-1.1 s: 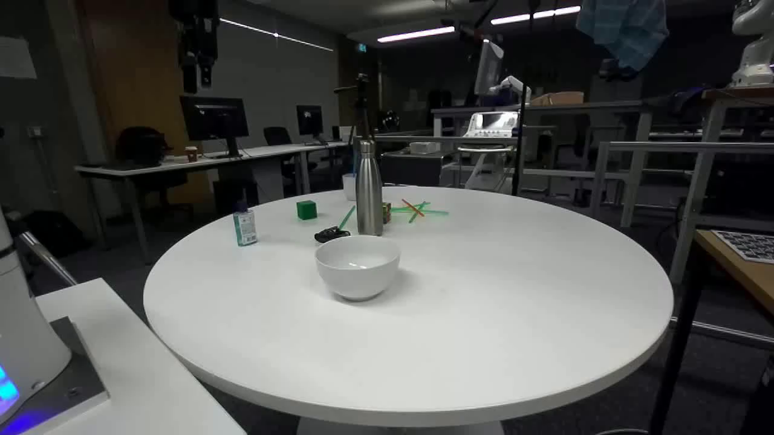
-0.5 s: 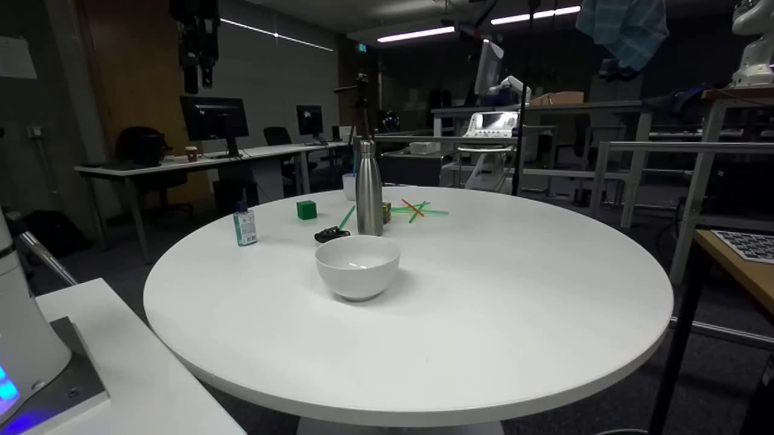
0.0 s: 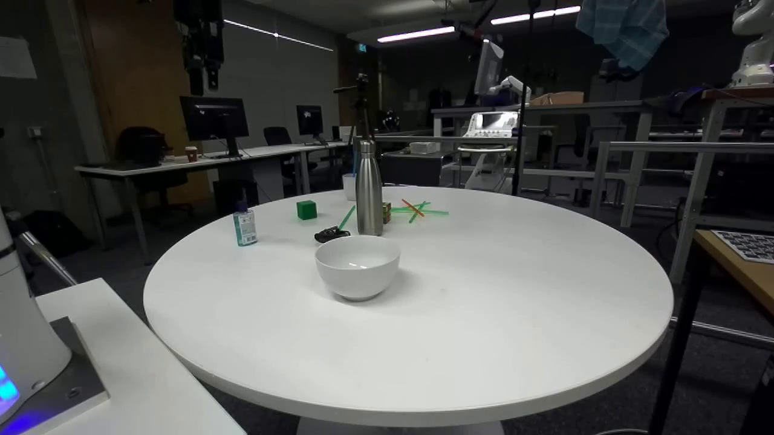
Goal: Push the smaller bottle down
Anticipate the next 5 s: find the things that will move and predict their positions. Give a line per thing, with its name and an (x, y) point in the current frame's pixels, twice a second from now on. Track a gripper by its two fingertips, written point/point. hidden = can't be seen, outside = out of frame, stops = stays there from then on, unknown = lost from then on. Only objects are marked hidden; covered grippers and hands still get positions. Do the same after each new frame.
gripper: (214, 94)/(199, 96) (228, 103)/(212, 104) (240, 122)/(223, 121) (255, 146)/(236, 143) (265, 168)/(246, 165) (265, 185)/(247, 182) (264, 193)/(246, 191) (263, 194)/(246, 191) (266, 200)/(248, 197) (267, 216)/(248, 211) (269, 221)/(249, 217)

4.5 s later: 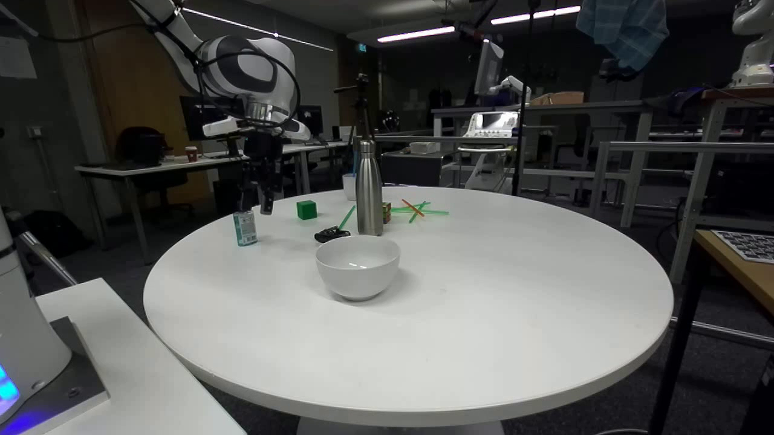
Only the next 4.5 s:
gripper: (267, 215)/(248, 211) (269, 221)/(249, 216) (270, 223)/(249, 218) (269, 226)/(247, 222) (267, 227)/(244, 224) (255, 227)/(230, 226) (260, 225)/(235, 224) (263, 206)/(238, 205) (261, 181)/(235, 182) (259, 166)/(233, 170)

